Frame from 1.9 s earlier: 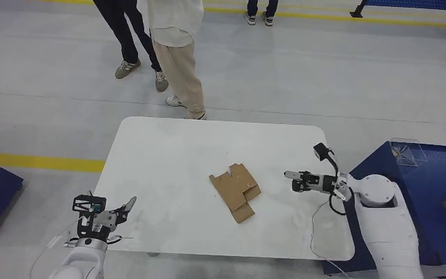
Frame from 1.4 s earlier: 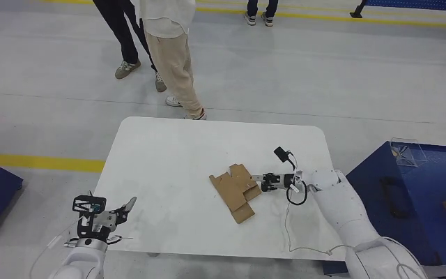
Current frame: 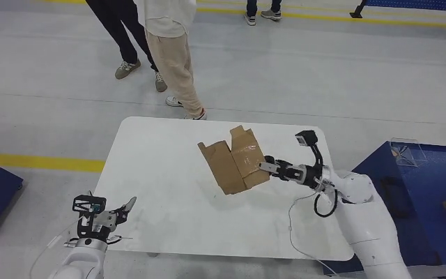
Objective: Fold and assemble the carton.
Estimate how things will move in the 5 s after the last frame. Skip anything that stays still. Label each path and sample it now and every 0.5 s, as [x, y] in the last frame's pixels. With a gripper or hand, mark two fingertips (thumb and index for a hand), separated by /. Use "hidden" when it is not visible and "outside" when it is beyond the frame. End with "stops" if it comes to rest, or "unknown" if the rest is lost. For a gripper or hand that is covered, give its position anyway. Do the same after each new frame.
brown cardboard carton: [236, 163] [246, 186] [278, 192] [326, 178] [258, 130] [265, 124] [274, 127] [302, 144] [266, 163] [269, 167] [289, 164]
hand on the left: outside outside [174, 60]/[174, 66] [144, 53]/[145, 58] [130, 54]/[131, 61] [101, 53]/[104, 60] [77, 48]/[82, 59] [83, 41]/[88, 51] [104, 27]/[106, 37] [127, 46]/[127, 51] [48, 42]/[57, 50]
hand on the right: outside outside outside outside outside outside outside [176, 38]/[180, 42] [167, 23]/[171, 27] outside outside
robot's right gripper: [258, 165]/[258, 165] [278, 200]/[278, 199] [293, 200]/[293, 200] [298, 165]/[298, 166] [250, 159]/[251, 159] [258, 152]/[258, 152] [258, 151]/[258, 152] [303, 162]/[302, 162] [291, 186]/[291, 186] [292, 188]/[292, 188] [318, 182]/[319, 181]

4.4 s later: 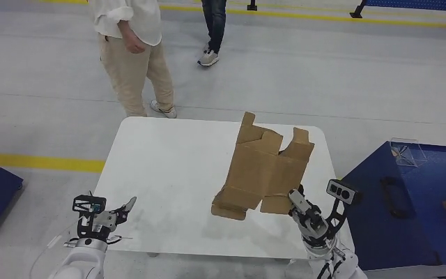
brown cardboard carton: [262, 170] [295, 155] [261, 200] [320, 196] [272, 183] [254, 179] [243, 185] [218, 190] [203, 198] [198, 202] [197, 182]
hand on the left: [146, 47]/[143, 52] [53, 43]/[61, 50] [29, 40]/[37, 51] [38, 53]/[46, 62] [39, 51]/[47, 59] [43, 49]/[52, 56] [48, 41]/[58, 49] [61, 36]/[68, 43] [58, 39]/[63, 45] [16, 57]/[26, 62] outside
robot's left gripper: [92, 193]/[137, 199] [92, 193]/[137, 199] [92, 193]/[137, 199] [92, 193]/[137, 199] [92, 193]/[137, 199] [92, 193]/[137, 199] [128, 193]/[157, 198] [178, 197]/[170, 183] [187, 202]/[185, 193] [190, 200]/[190, 200] [186, 180]/[186, 180]
robot's right gripper: [290, 190]/[289, 189] [315, 180]/[315, 179] [277, 231]/[278, 230] [334, 229]/[335, 229] [282, 196]/[282, 196] [271, 195]/[271, 195] [274, 192]/[274, 192] [238, 199]/[237, 199] [222, 205]/[222, 205] [220, 207]/[219, 207] [258, 206]/[241, 192]

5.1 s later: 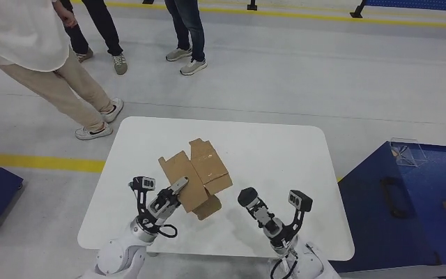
brown cardboard carton: [197, 177] [215, 186] [215, 189] [218, 201] [218, 214] [209, 229] [214, 224] [214, 213] [215, 215] [217, 224] [210, 219]
hand on the right: [68, 25]/[74, 27] [56, 32]/[58, 38] outside outside outside outside outside outside outside outside outside
robot's left gripper: [188, 177]/[188, 177] [204, 183]/[204, 183] [204, 188]/[203, 188] [168, 179]/[143, 172] [181, 185]/[157, 176] [206, 201]/[203, 191] [203, 195]/[197, 185] [170, 193]/[199, 211] [173, 202]/[204, 216] [179, 203]/[210, 215] [184, 205]/[212, 219]
robot's right gripper: [258, 211]/[242, 191] [234, 223]/[231, 199] [225, 213]/[225, 212] [235, 210]/[235, 209] [228, 234]/[228, 233] [230, 239]/[230, 239] [230, 237]/[230, 236] [235, 218]/[235, 218] [227, 227]/[227, 226] [225, 238]/[225, 238] [231, 231]/[231, 231]

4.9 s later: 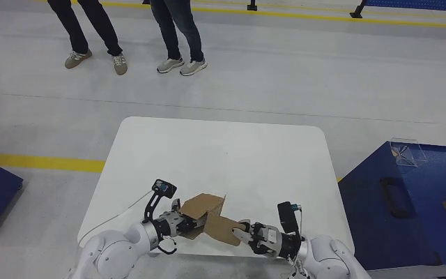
brown cardboard carton: [210, 218] [210, 220] [211, 222] [215, 223] [224, 195] [231, 176] [234, 175] [238, 173] [241, 171] [243, 170] [244, 169]
robot's left gripper: [183, 205]/[212, 218] [194, 208]/[210, 216] [201, 211]/[202, 211] [201, 209]/[201, 209] [226, 189]/[226, 188] [229, 187]/[229, 186] [238, 190]/[238, 189] [239, 186]/[239, 185] [242, 183]/[242, 182] [243, 178]/[242, 177] [246, 182]/[246, 182]
robot's right gripper: [231, 230]/[232, 229] [230, 234]/[230, 233] [230, 230]/[230, 229] [239, 244]/[243, 206] [290, 188]/[293, 161] [291, 182]/[297, 156] [270, 173]/[293, 149] [254, 192]/[272, 166] [269, 181]/[285, 154] [262, 182]/[279, 153] [269, 169]/[288, 147]

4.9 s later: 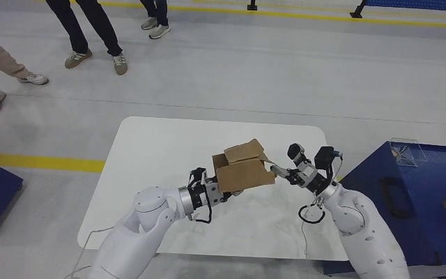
brown cardboard carton: [243, 167] [245, 174] [246, 178] [245, 179] [243, 177] [238, 169] [235, 167] [233, 166] [234, 167] [242, 172] [242, 178]
robot's left gripper: [244, 180]/[244, 179] [250, 192]/[250, 191] [246, 189]/[246, 189] [245, 189]/[245, 188] [245, 187]/[245, 187] [238, 178]/[238, 178] [233, 171]/[233, 170] [236, 174]/[236, 174] [239, 177]/[239, 177] [242, 181]/[242, 181] [241, 185]/[241, 185]
robot's right gripper: [271, 168]/[290, 147] [263, 172]/[284, 149] [283, 162]/[300, 138] [258, 175]/[277, 149] [257, 174]/[275, 148] [267, 164]/[286, 141] [262, 169]/[283, 147] [252, 173]/[272, 148] [252, 171]/[273, 147] [262, 156]/[288, 135] [256, 156]/[282, 134]

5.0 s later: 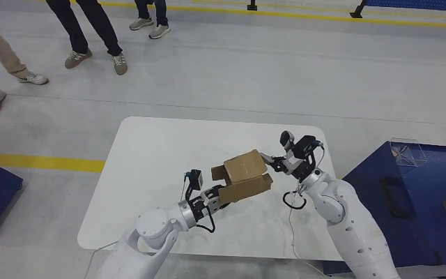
brown cardboard carton: [242, 178] [242, 177] [242, 177] [240, 175] [238, 172] [235, 168] [233, 166] [235, 166] [235, 166] [237, 169] [238, 170]
robot's left gripper: [241, 185]/[241, 185] [242, 185]/[242, 185] [242, 185]/[242, 184] [240, 183]/[240, 183] [237, 179]/[237, 179] [233, 174]/[233, 174] [234, 174]/[234, 174] [233, 173]/[233, 173] [237, 174]/[237, 174] [239, 176]/[239, 176] [240, 178]/[240, 178]
robot's right gripper: [256, 156]/[282, 134] [256, 160]/[280, 137] [249, 166]/[272, 141] [258, 154]/[286, 134] [246, 166]/[270, 142] [262, 160]/[286, 140] [246, 167]/[270, 145] [270, 158]/[294, 143] [256, 170]/[273, 154] [257, 166]/[274, 149] [254, 164]/[272, 145]

